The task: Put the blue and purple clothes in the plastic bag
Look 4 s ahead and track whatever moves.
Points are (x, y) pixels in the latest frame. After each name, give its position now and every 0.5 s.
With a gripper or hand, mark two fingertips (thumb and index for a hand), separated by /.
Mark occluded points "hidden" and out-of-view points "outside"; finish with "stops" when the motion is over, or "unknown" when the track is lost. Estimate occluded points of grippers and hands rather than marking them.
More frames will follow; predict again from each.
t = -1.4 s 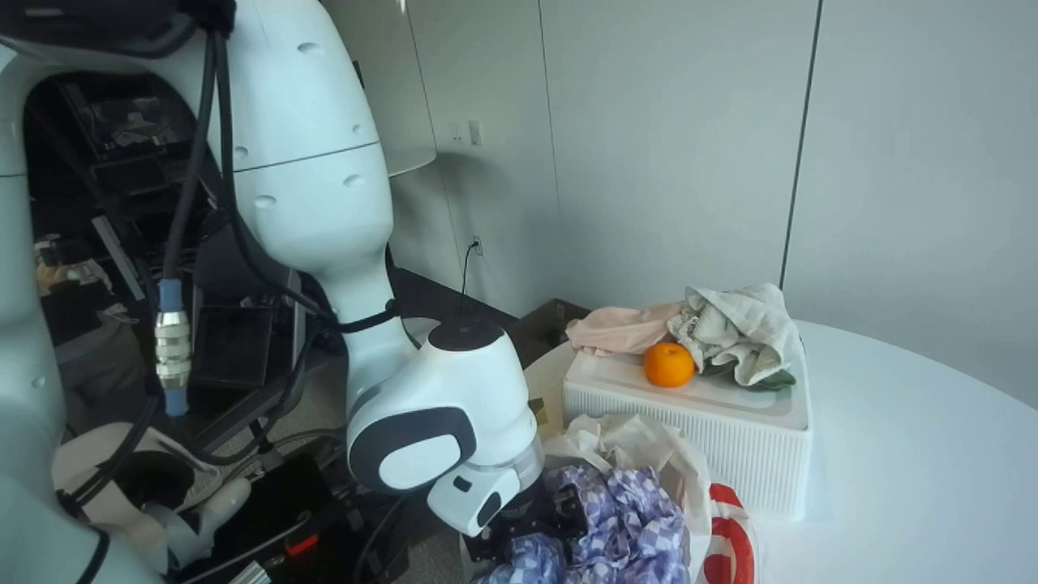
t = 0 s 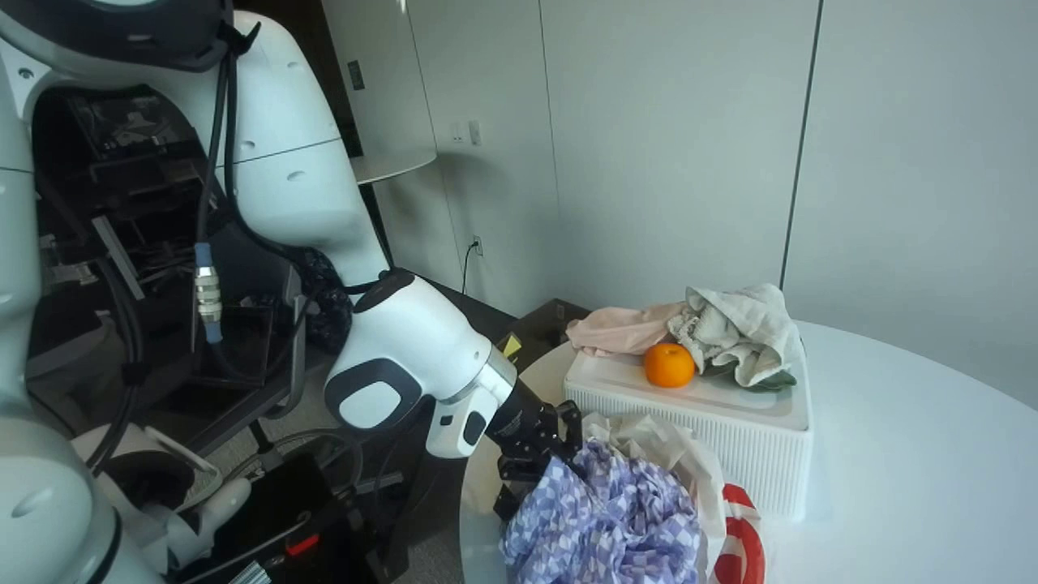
human hand: outside outside (120, 307)/(128, 318) (134, 321)/(149, 330) outside outside outside (15, 180)/(31, 193) (9, 175)/(22, 190)
gripper: (573, 478)/(579, 473) (571, 425)/(576, 420) (563, 482)/(570, 478) (570, 528)/(576, 525) (572, 547)/(579, 545) (545, 562)/(579, 547) (512, 555)/(571, 523) (520, 519)/(579, 484) (521, 519)/(584, 483)

